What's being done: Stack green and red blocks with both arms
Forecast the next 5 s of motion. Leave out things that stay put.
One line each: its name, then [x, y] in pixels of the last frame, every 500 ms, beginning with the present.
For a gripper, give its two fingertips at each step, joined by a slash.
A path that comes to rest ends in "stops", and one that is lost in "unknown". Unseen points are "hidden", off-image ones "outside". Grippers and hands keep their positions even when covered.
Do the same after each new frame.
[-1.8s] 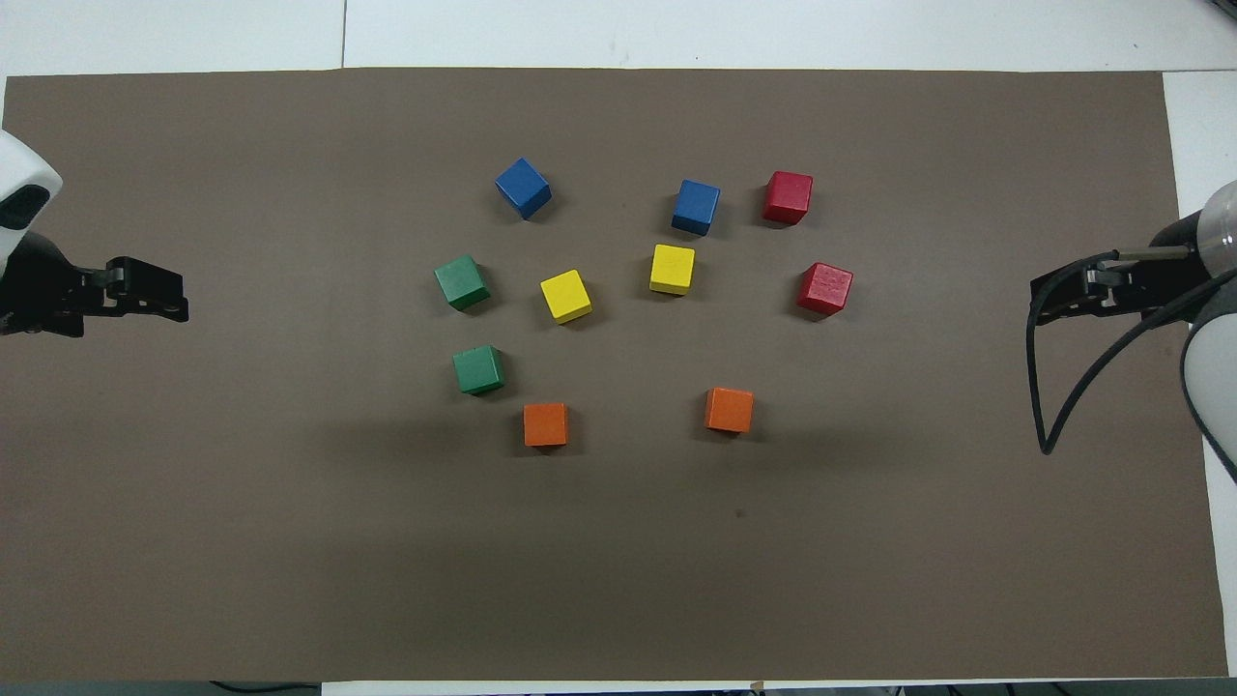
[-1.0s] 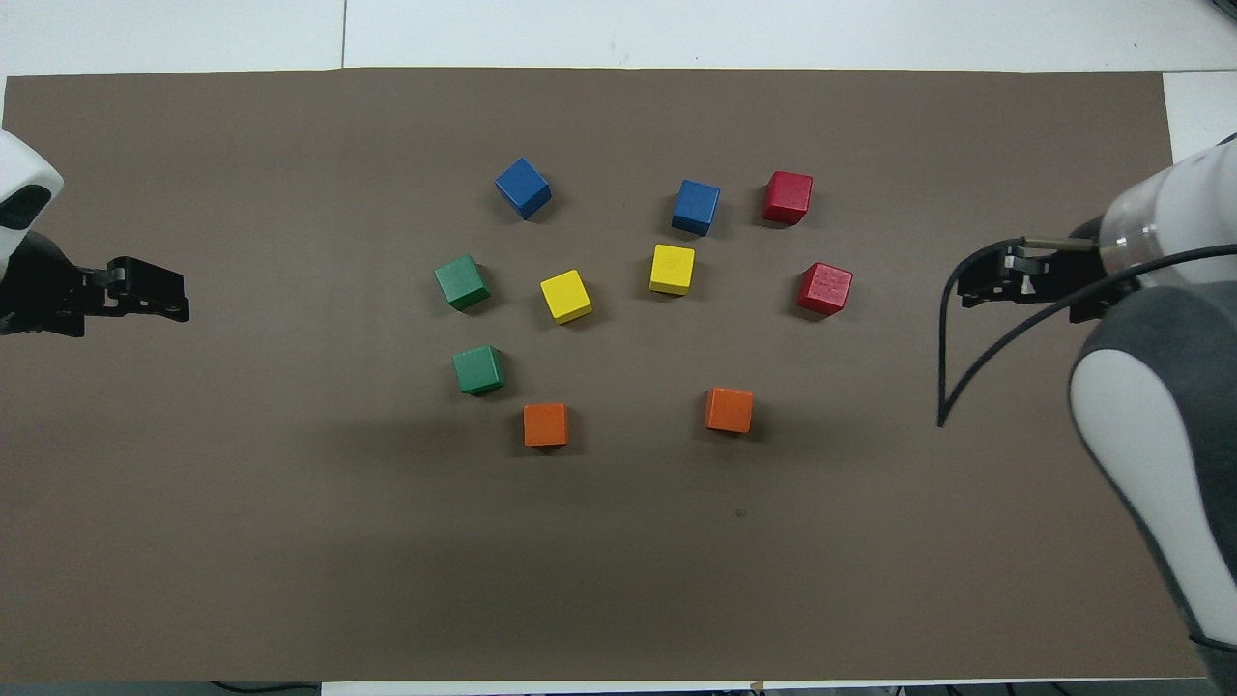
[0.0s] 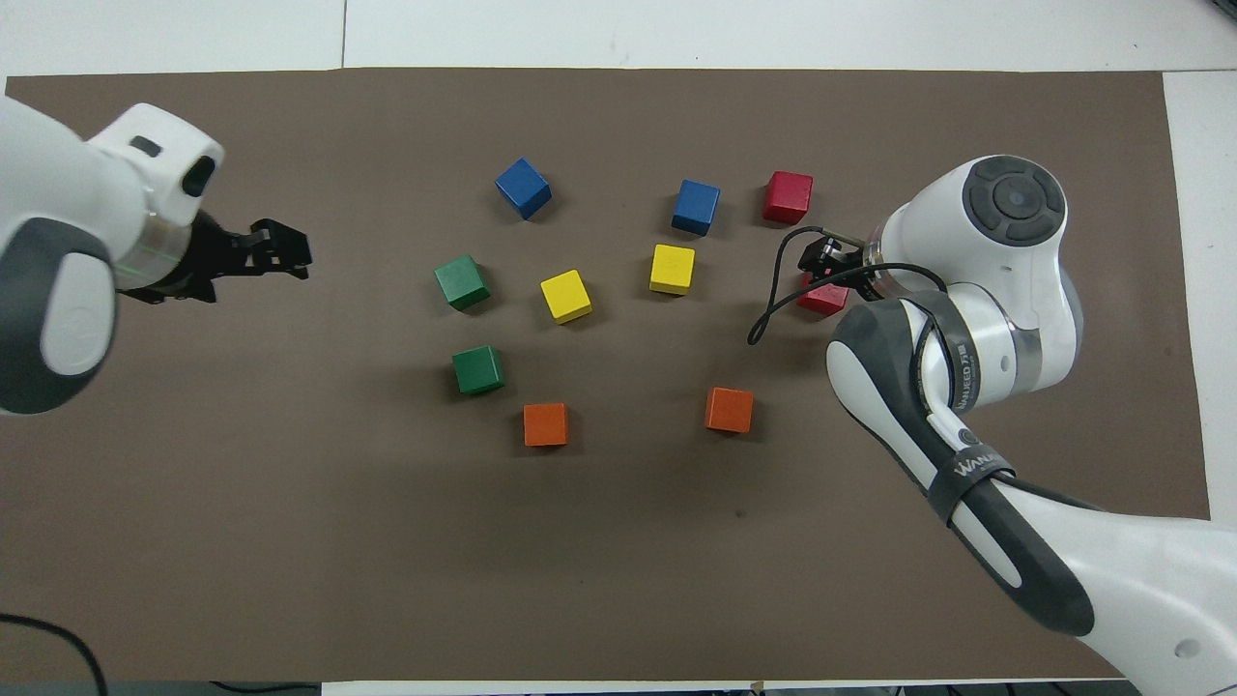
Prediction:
green block: [477, 369] [477, 369] [477, 369] [477, 369] [475, 370] [382, 346] [228, 300] [226, 296] [228, 296] hidden hidden
red block: [825, 288] [825, 288] [831, 285] [894, 279] [949, 276] [971, 280] [968, 280] hidden [966, 276] stops
robot's left gripper: [297, 267]/[212, 289] [455, 316]/[388, 336] [490, 323]/[425, 346] [514, 348]/[450, 369] [510, 358]/[448, 379] [441, 338]/[403, 351] [224, 300]/[182, 306] [251, 296]/[213, 299] [259, 289]/[193, 294] [365, 208]/[297, 237] [477, 239]/[416, 269]
robot's right gripper: [881, 308]/[816, 277] [853, 302]/[792, 273] [833, 296]/[796, 278] [847, 292]/[811, 277] [983, 281]/[943, 274] [988, 285]/[950, 280] [1002, 275]/[935, 267] [920, 217]/[845, 203] [845, 203]/[778, 184] [824, 191]/[761, 170] [813, 193]/[753, 169]

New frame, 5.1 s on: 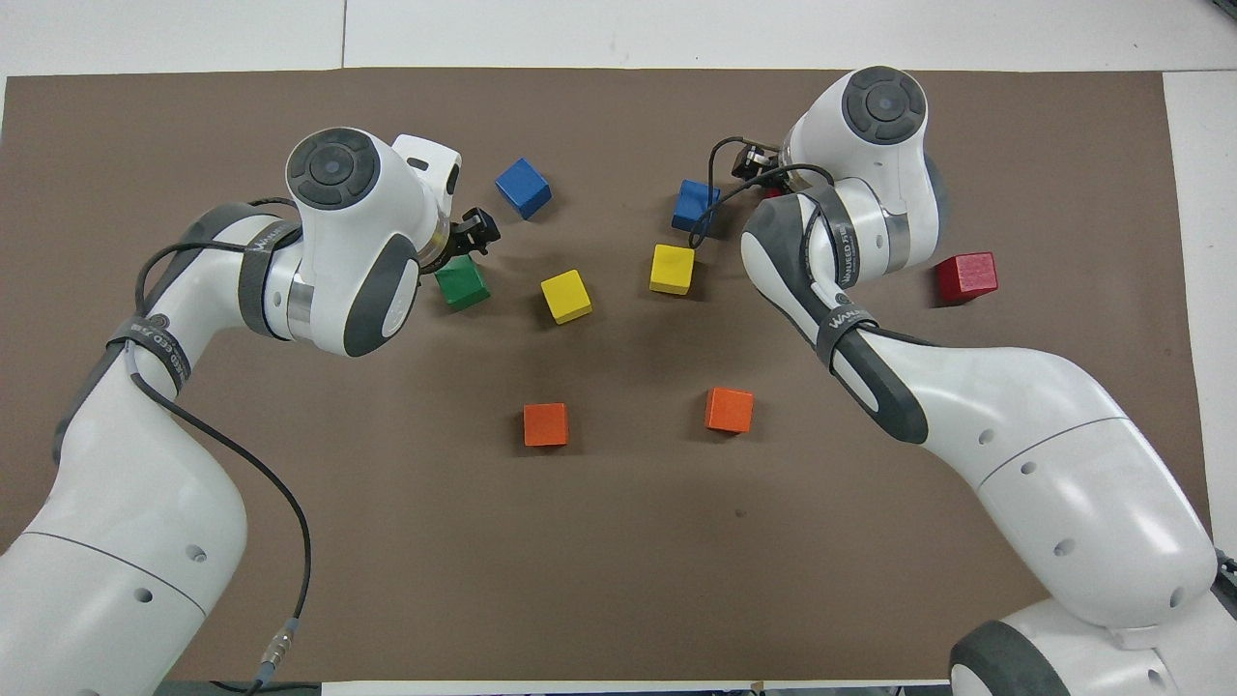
green block: [460, 282] [452, 282] [363, 284] [198, 287] [193, 282] stops
red block: [787, 197] [781, 197] hidden [956, 259] [979, 274] stops
robot's left gripper: [478, 245]/[417, 275] [487, 267]/[436, 294] [394, 267]/[354, 282] [224, 289]/[179, 288] [227, 285]/[185, 281] [224, 277]/[183, 273] [226, 279]/[185, 275] [228, 278]/[187, 274] [238, 281]/[168, 275] [209, 279]/[133, 272] [162, 327]/[68, 328]
robot's right gripper: [806, 203]/[750, 181] [796, 205]/[760, 191] [856, 210]/[816, 201] [980, 263]/[937, 261] [988, 269]/[947, 269] [989, 268]/[948, 268] [993, 268]/[948, 268] [1009, 261]/[938, 261] [1104, 261]/[1010, 264] [1143, 314]/[1038, 318] [1138, 317]/[1035, 319]

